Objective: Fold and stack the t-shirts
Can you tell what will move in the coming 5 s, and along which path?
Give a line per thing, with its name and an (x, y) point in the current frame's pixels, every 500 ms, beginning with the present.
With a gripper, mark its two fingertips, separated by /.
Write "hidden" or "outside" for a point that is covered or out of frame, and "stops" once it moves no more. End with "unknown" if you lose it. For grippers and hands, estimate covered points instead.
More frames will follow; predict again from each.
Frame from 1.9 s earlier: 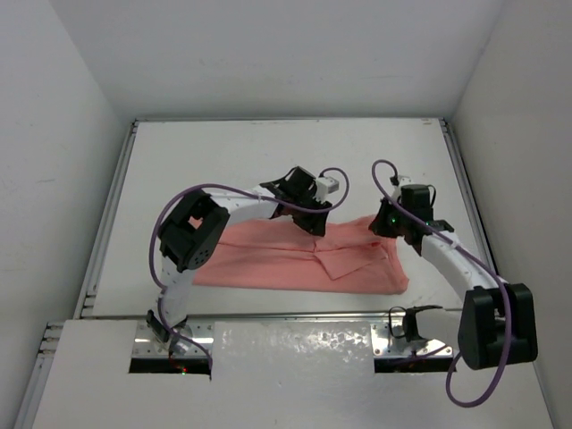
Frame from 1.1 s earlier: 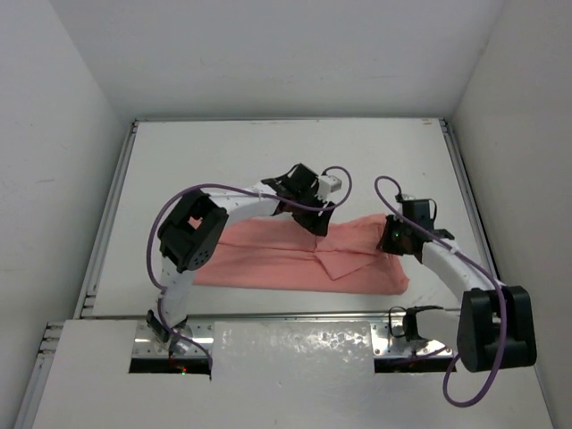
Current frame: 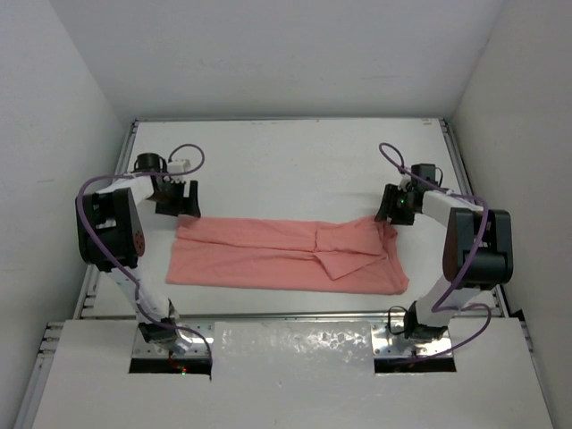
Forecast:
salmon pink t-shirt: (289, 256) (290, 254) (290, 251) (290, 251) (290, 251) (291, 250) (299, 239) (306, 219) stops
robot's left gripper: (179, 214)/(200, 215) (190, 219)/(191, 219) (185, 225)/(187, 225) (185, 227)/(187, 227) (185, 229)/(186, 229) (178, 228)/(190, 230) (156, 198)/(178, 201) (174, 201)/(194, 205) (195, 203)/(214, 209) (205, 204)/(223, 211) (210, 203)/(228, 211)
robot's right gripper: (377, 218)/(391, 221) (388, 219)/(388, 219) (383, 205)/(394, 207) (422, 191)/(436, 199) (400, 268)/(413, 279) (402, 266)/(403, 267) (408, 214)/(408, 215) (384, 149)/(385, 150) (392, 140)/(406, 150) (381, 192)/(399, 204) (380, 229)/(398, 244)

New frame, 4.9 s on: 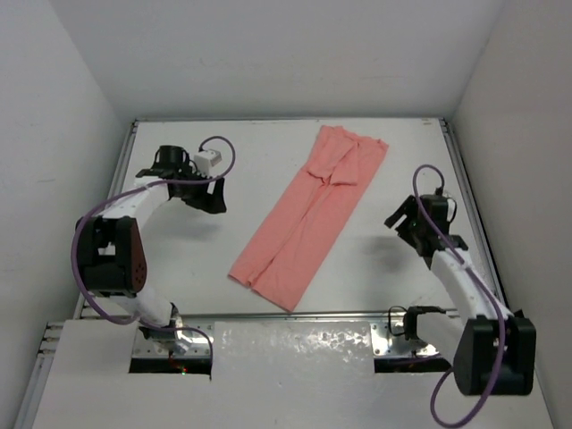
salmon pink t-shirt: (309, 216) (309, 216) (309, 216) (319, 214) (335, 222) (336, 223) (336, 221) (338, 209) (340, 196) (340, 190) (340, 189)
robot's left gripper: (209, 202)/(227, 210) (216, 206)/(233, 214) (214, 201)/(232, 210) (233, 222)/(238, 237) (288, 281)/(273, 296) (287, 297)/(268, 307) (292, 299)/(290, 300) (300, 286)/(298, 288) (313, 212)/(313, 214) (313, 186)/(313, 189) (318, 184)/(318, 186)
robot's right gripper: (387, 220)/(406, 235) (324, 278)/(343, 285) (293, 284)/(300, 287) (323, 278)/(323, 278) (351, 293)/(351, 293) (347, 301)/(361, 304) (347, 307)/(353, 309) (355, 296)/(355, 296) (368, 241)/(369, 241) (374, 207)/(374, 207) (373, 204)/(374, 205)

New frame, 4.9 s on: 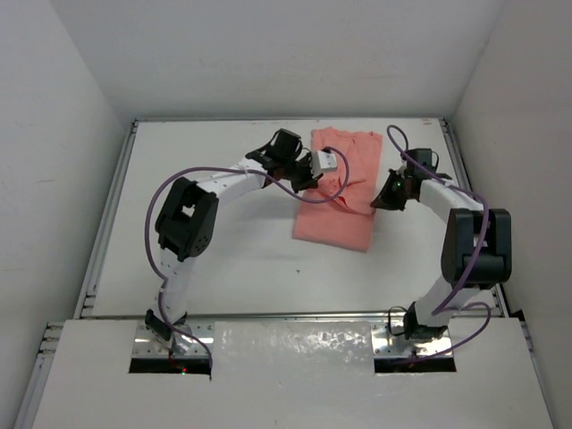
salmon pink t-shirt: (340, 189) (340, 189) (340, 189) (340, 189) (340, 189) (340, 189) (340, 189) (340, 189) (340, 189) (339, 194) (334, 218)
robot's left gripper: (318, 184)/(318, 187) (311, 179)/(314, 187) (306, 163)/(314, 174) (293, 179)/(302, 187) (288, 186)/(297, 194) (288, 186)/(298, 194) (303, 205)/(299, 221) (304, 229)/(291, 244) (303, 227)/(297, 237) (305, 233)/(304, 235) (299, 259)/(299, 261)
robot's right gripper: (373, 204)/(374, 204) (379, 193)/(384, 196) (362, 187)/(363, 187) (336, 215)/(337, 215) (335, 212)/(335, 212) (341, 175)/(341, 175) (360, 166)/(377, 165) (362, 241)/(378, 246) (356, 238)/(367, 244) (362, 245)/(362, 245) (368, 258)/(368, 258)

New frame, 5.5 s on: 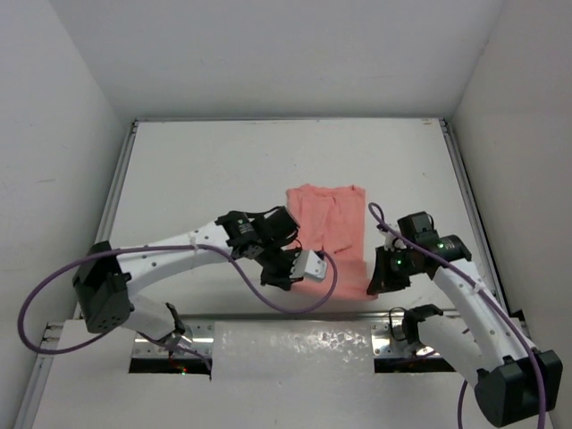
salmon pink t-shirt: (329, 242) (323, 243) (318, 239) (317, 237) (319, 233) (321, 230) (321, 230) (322, 225) stops
robot's left gripper: (289, 287)/(289, 290) (278, 267)/(278, 269) (287, 217)/(288, 219) (288, 207)/(289, 208) (290, 198)/(291, 200) (282, 169)/(293, 176) (298, 186)/(303, 190) (290, 193)/(298, 197) (274, 162)/(285, 166) (283, 213)/(296, 217) (283, 224)/(284, 224)
robot's right gripper: (369, 291)/(370, 291) (357, 276)/(357, 276) (354, 228)/(354, 228) (354, 218)/(355, 219) (355, 210)/(355, 211) (375, 174)/(384, 178) (349, 197)/(350, 197) (353, 198)/(353, 198) (358, 180)/(358, 180) (370, 192)/(370, 192) (375, 219)/(376, 220)

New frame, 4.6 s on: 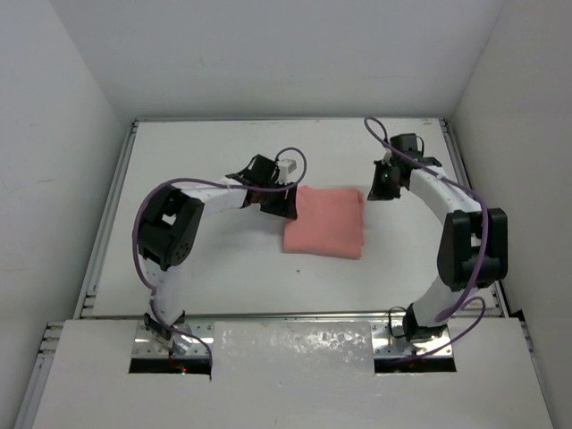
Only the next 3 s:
salmon pink t-shirt: (324, 223) (320, 223) (278, 223) stops
robot's left gripper: (283, 213)/(296, 216) (281, 224)/(283, 224) (242, 220)/(244, 220) (238, 227)/(245, 227) (213, 185)/(233, 188) (131, 190)/(155, 184) (132, 202)/(156, 196)
robot's right gripper: (370, 198)/(371, 198) (376, 219)/(377, 219) (382, 221)/(383, 221) (383, 221)/(384, 222) (385, 222)/(388, 222) (384, 217)/(408, 222) (386, 210)/(411, 215)

